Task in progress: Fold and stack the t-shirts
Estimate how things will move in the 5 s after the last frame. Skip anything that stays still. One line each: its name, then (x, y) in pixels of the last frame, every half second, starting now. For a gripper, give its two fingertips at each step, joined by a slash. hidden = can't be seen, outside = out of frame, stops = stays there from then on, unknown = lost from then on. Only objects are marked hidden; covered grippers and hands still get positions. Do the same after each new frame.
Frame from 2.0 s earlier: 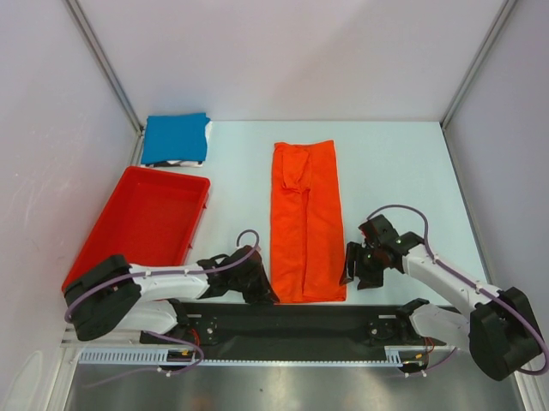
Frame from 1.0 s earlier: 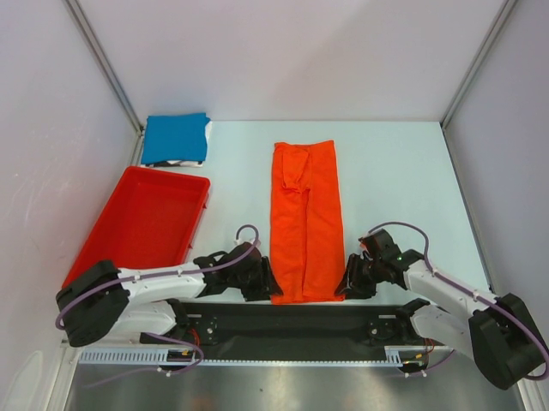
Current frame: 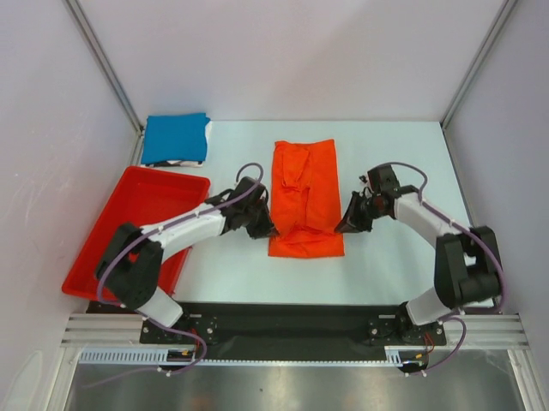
orange t-shirt: (305, 201) (305, 194) stops
robot's left gripper: (277, 233)/(277, 233) (278, 207)/(278, 207) (277, 202)/(277, 202) (277, 198)/(277, 198) (268, 187)/(273, 186) (290, 208)/(290, 208) (286, 192)/(286, 192) (278, 186)/(279, 186) (279, 225)/(280, 225) (276, 230)/(276, 230) (276, 230)/(276, 230)
robot's right gripper: (337, 230)/(337, 230) (335, 203)/(335, 203) (336, 198)/(336, 198) (336, 194)/(337, 195) (339, 191)/(347, 193) (315, 208)/(315, 208) (319, 189)/(319, 189) (341, 179)/(342, 179) (300, 213)/(300, 213) (290, 237)/(290, 237) (313, 240)/(313, 240)

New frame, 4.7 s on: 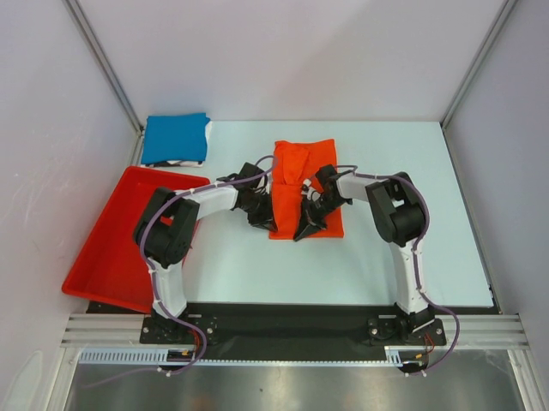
robot's left gripper: (276, 230)/(276, 230) (275, 230)/(276, 230) (269, 233)/(270, 233) (270, 212)/(274, 211) (259, 235)/(267, 232) (262, 244)/(270, 239) (268, 243)/(276, 237) (269, 242)/(275, 236) (268, 242)/(274, 235) (268, 241)/(271, 237) (269, 238)/(269, 238)
robot's right gripper: (296, 240)/(296, 240) (332, 240)/(332, 240) (359, 232)/(359, 232) (331, 205)/(339, 211) (338, 228)/(346, 236) (339, 236)/(345, 243) (339, 233)/(345, 240) (338, 232)/(346, 240) (337, 231)/(343, 240) stops

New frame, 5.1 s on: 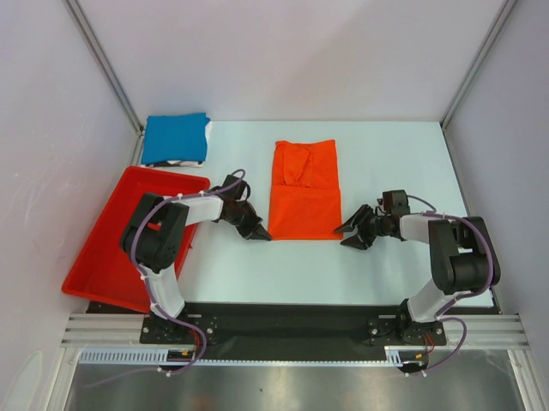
orange t-shirt: (305, 191) (305, 191) (304, 195) (302, 200) (300, 207) (300, 221) (299, 204) (301, 197) (302, 193) (302, 189) (302, 187)
robot's left gripper: (269, 238)/(269, 238) (269, 238)/(269, 238) (269, 238)/(269, 238) (268, 238)/(268, 238) (256, 259)/(256, 259) (257, 272)/(257, 272) (263, 192)/(263, 192) (269, 173)/(269, 173) (269, 170)/(269, 170) (269, 165)/(269, 165) (250, 163)/(263, 156)
robot's right gripper: (335, 232)/(342, 242) (335, 232)/(339, 244) (338, 231)/(341, 242) (341, 235)/(341, 235) (337, 259)/(337, 259) (342, 271)/(342, 271) (334, 197)/(334, 197) (332, 177)/(332, 177) (332, 171)/(332, 171) (332, 163)/(334, 165) (346, 145)/(356, 156)

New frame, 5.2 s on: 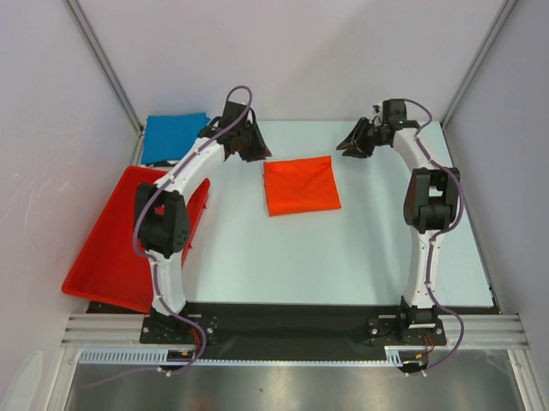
robot's left gripper: (266, 158)/(270, 156) (288, 200)/(288, 200) (279, 217)/(279, 217) (278, 187)/(278, 187) (273, 200)/(273, 200) (278, 194)/(278, 194) (279, 207)/(279, 207) (282, 178)/(282, 178) (276, 178)/(276, 178) (276, 174)/(276, 174) (261, 165)/(262, 164)
robot's right gripper: (337, 150)/(342, 154) (311, 163)/(311, 163) (321, 158)/(321, 158) (314, 154)/(316, 156) (303, 206)/(303, 206) (315, 197)/(315, 197) (305, 216)/(305, 216) (307, 185)/(307, 185) (313, 161)/(313, 162) (324, 152)/(325, 154) (343, 145)/(345, 149)

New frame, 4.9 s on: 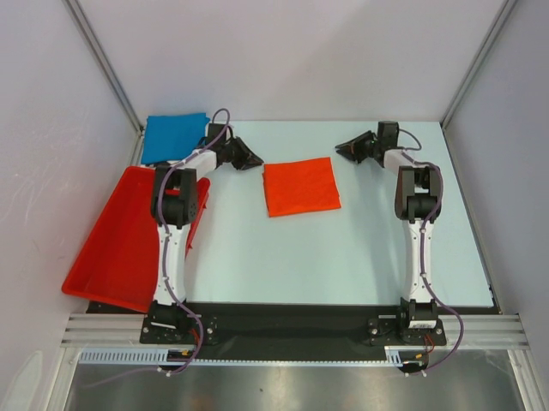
orange t-shirt: (301, 187) (301, 187) (301, 187) (301, 187) (301, 187) (301, 187) (279, 177) (256, 161) (236, 153) (205, 144) (191, 140)
robot's left gripper: (262, 164)/(263, 163) (248, 167)/(258, 160) (259, 181)/(275, 175) (262, 181)/(279, 175) (267, 179)/(274, 176) (270, 177)/(270, 177) (249, 164)/(249, 164) (234, 136)/(234, 136) (217, 126)/(217, 126) (194, 112)/(194, 112) (185, 108)/(185, 108)
robot's right gripper: (337, 148)/(338, 151) (351, 143)/(361, 154) (347, 180)/(361, 189) (346, 185)/(359, 193) (346, 186)/(358, 195) (336, 189)/(349, 197) (331, 198)/(344, 205) (330, 207)/(343, 215) (321, 214)/(335, 222) (316, 215)/(330, 223) (313, 216)/(327, 223)

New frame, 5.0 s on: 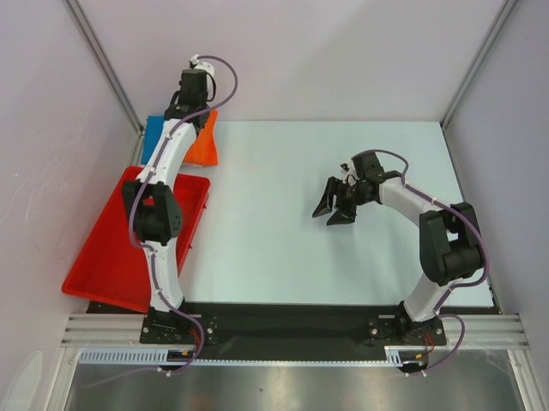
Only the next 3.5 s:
orange t-shirt: (190, 140) (184, 135) (184, 138) (179, 139) (176, 139) (171, 139) stops
robot's left gripper: (184, 108)/(184, 108) (177, 104)/(177, 104) (177, 104)/(177, 104) (170, 103)/(170, 103) (168, 111)/(168, 111) (139, 110)/(160, 111) (168, 95)/(197, 94) (230, 193)/(259, 191)
robot's right gripper: (313, 216)/(326, 223) (312, 216)/(325, 223) (311, 216)/(325, 223) (308, 212)/(321, 219) (306, 209)/(320, 217) (303, 210)/(317, 218) (304, 205)/(317, 212) (328, 233)/(346, 243)

